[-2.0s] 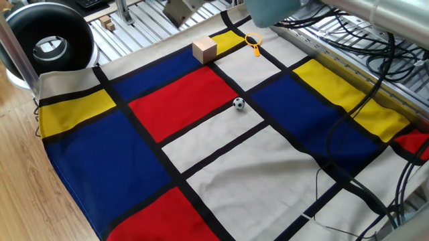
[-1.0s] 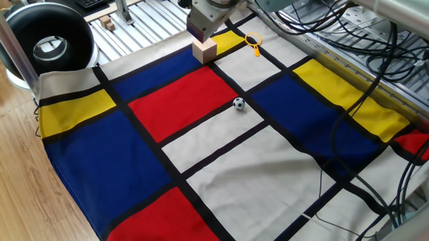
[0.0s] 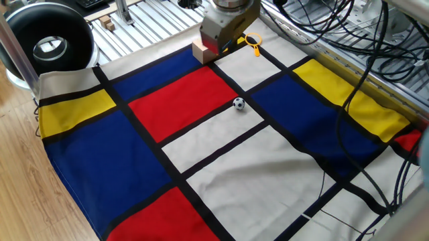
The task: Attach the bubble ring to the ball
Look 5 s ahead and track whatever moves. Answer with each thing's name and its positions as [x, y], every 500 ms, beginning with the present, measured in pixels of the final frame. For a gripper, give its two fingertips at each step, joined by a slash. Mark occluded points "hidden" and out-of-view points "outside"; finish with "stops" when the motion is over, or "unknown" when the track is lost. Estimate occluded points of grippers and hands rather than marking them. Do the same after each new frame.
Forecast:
gripper: [234, 47]/[236, 44] [231, 31]/[233, 28] [232, 24]/[234, 22] [237, 23]/[239, 20] [238, 25]/[240, 22] [245, 24]/[247, 21] [243, 27]/[245, 25] [248, 28]/[249, 25] [248, 28]/[250, 26] [243, 27]/[245, 25] [244, 29]/[246, 28]

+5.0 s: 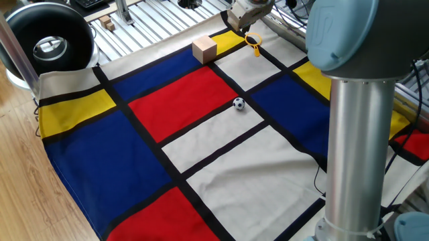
gripper: [244, 28]/[246, 27] [243, 33]/[249, 31] [250, 36]/[256, 34] [252, 37]/[258, 36] [249, 39]/[255, 38] [254, 41]/[260, 39] [259, 38]/[264, 35] [251, 36]/[258, 33] [250, 44]/[261, 41] [250, 47]/[262, 45] [253, 46]/[260, 45]

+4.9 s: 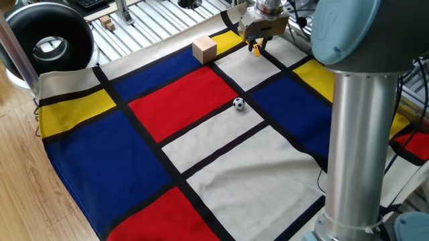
orange bubble ring wand: [254, 44] [254, 44] [253, 44] [254, 43] [254, 42] [254, 42] [248, 46] [239, 54] [231, 54] [231, 54] [242, 66]
gripper: [251, 47]/[262, 45] [254, 46]/[260, 45] [252, 46]/[258, 45] [255, 46]/[258, 46] [256, 46]/[259, 45] [257, 44]/[260, 43] [254, 47]/[257, 46] [244, 58]/[247, 58] [234, 56]/[237, 55] [236, 57]/[239, 56] [249, 70]/[251, 68]

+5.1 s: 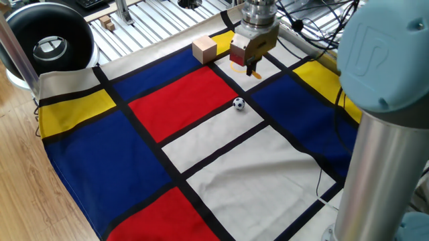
orange bubble ring wand: [244, 69] [245, 75] [241, 72] [244, 86] [244, 88] [243, 91] [243, 92] [243, 96] [243, 99] [243, 102] [243, 105]
gripper: [251, 72]/[253, 70] [252, 78]/[254, 76] [246, 73]/[249, 72] [248, 83]/[250, 82] [251, 97]/[253, 96] [250, 97]/[253, 95] [249, 97]/[251, 95] [252, 97]/[255, 95] [249, 102]/[252, 100] [249, 106]/[252, 104] [250, 108]/[253, 106]

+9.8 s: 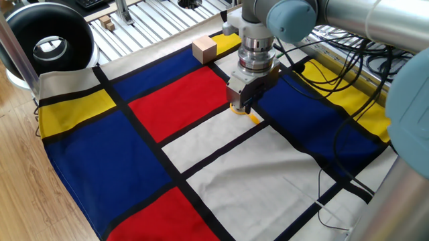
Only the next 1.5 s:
gripper: [250, 111]/[255, 107] [252, 100]/[255, 98] [253, 76]/[256, 74] [255, 75]/[257, 74]

